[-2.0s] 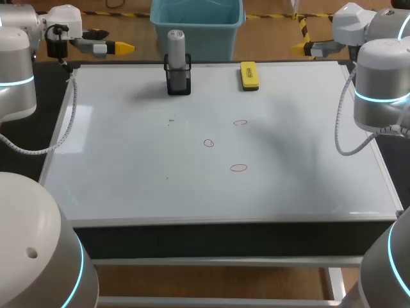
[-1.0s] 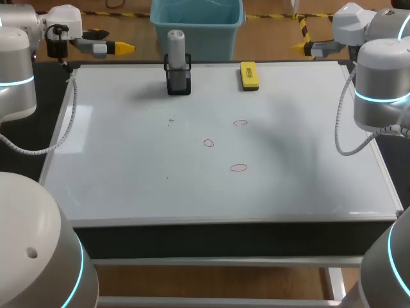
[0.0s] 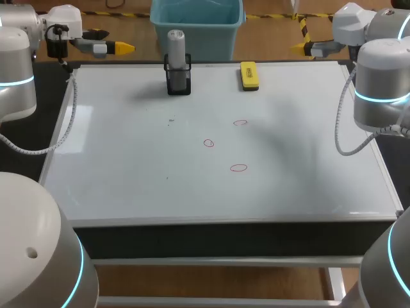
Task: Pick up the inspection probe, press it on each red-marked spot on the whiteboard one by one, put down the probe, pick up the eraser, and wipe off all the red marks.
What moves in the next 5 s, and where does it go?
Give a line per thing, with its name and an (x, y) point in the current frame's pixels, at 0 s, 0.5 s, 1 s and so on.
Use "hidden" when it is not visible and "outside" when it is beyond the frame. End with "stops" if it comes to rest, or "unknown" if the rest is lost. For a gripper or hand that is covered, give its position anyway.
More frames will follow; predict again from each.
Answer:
robot's left gripper: (119, 40) (119, 40) (125, 39) (139, 47) (155, 52) (170, 52) (177, 47) (184, 47) (186, 47) (188, 48) (187, 40)

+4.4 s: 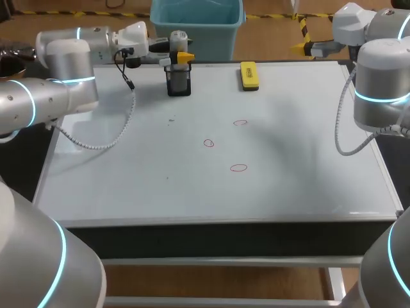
grey cylindrical inspection probe: (179, 61) (178, 56) (177, 43) (175, 28) (177, 33) (160, 51) (139, 69) (127, 81) (124, 86) stops
robot's left gripper: (188, 47) (188, 42) (185, 27) (184, 10) (190, 17) (172, 37) (147, 53) (135, 67) (131, 70) stops
robot's right gripper: (311, 34) (311, 34) (311, 34) (311, 34) (311, 34) (311, 34) (311, 34) (311, 34) (311, 34) (310, 35) (298, 27)

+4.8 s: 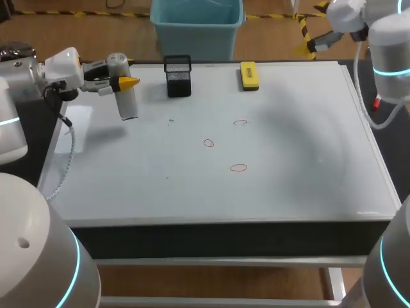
yellow whiteboard eraser: (249, 76) (249, 76) (249, 76) (249, 76) (249, 76) (249, 76) (249, 76) (249, 76) (249, 76) (264, 73) (278, 70)
robot's right gripper: (305, 30) (288, 30) (282, 35) (279, 35) (270, 44) (259, 58) (254, 67) (254, 74) (253, 76) (253, 78) (263, 70)

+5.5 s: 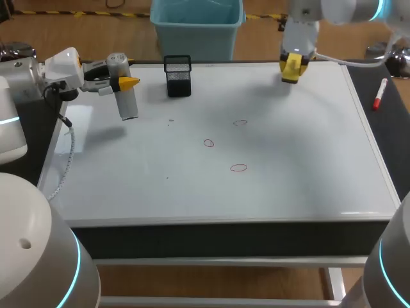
grey cylindrical inspection probe: (122, 86) (122, 86) (122, 86) (122, 86) (149, 94) (176, 102) (195, 108) (204, 111) (207, 113) (206, 111) (193, 97)
yellow whiteboard eraser: (292, 67) (314, 75) (319, 78) stops
robot's left gripper: (131, 70) (131, 70) (131, 70) (131, 70) (141, 72) (180, 86) (209, 97) (216, 99) (218, 100) (219, 100) (206, 83)
robot's right gripper: (293, 70) (315, 77) (320, 80) stops

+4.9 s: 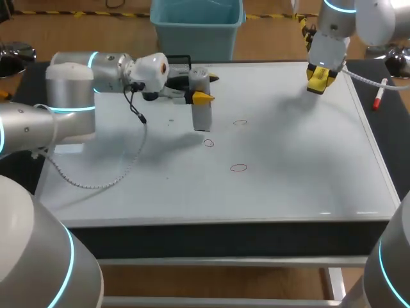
grey cylindrical inspection probe: (201, 99) (163, 89) (134, 89) (104, 89) (95, 88) stops
yellow whiteboard eraser: (319, 78) (319, 78) (319, 78) (319, 78) (319, 78) (300, 84) (261, 99) (228, 116) (209, 129) (203, 137) (203, 142)
robot's left gripper: (212, 86) (173, 75) (130, 74) (107, 73) (103, 72) stops
robot's right gripper: (320, 80) (320, 80) (320, 80) (320, 80) (320, 80) (302, 82) (259, 98) (224, 118) (207, 129) (202, 139) (203, 143)

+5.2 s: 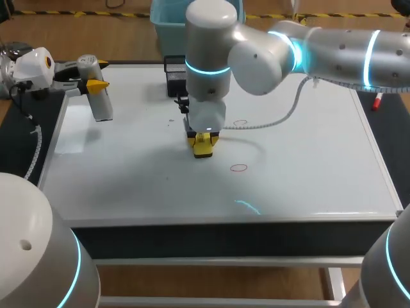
grey cylindrical inspection probe: (95, 88) (95, 88) (95, 88) (95, 88) (95, 88) (95, 88) (95, 88) (95, 88) (110, 90) (152, 91) (181, 91)
yellow whiteboard eraser: (203, 142) (215, 140) (232, 129) (254, 112) (280, 100) (302, 96) (310, 96) stops
robot's left gripper: (103, 72) (103, 72) (103, 72) (103, 72) (103, 72) (103, 72) (103, 72) (103, 72) (112, 74) (161, 81) (212, 77)
robot's right gripper: (203, 144) (213, 141) (227, 130) (251, 114) (280, 102) (306, 98) (312, 98) stops

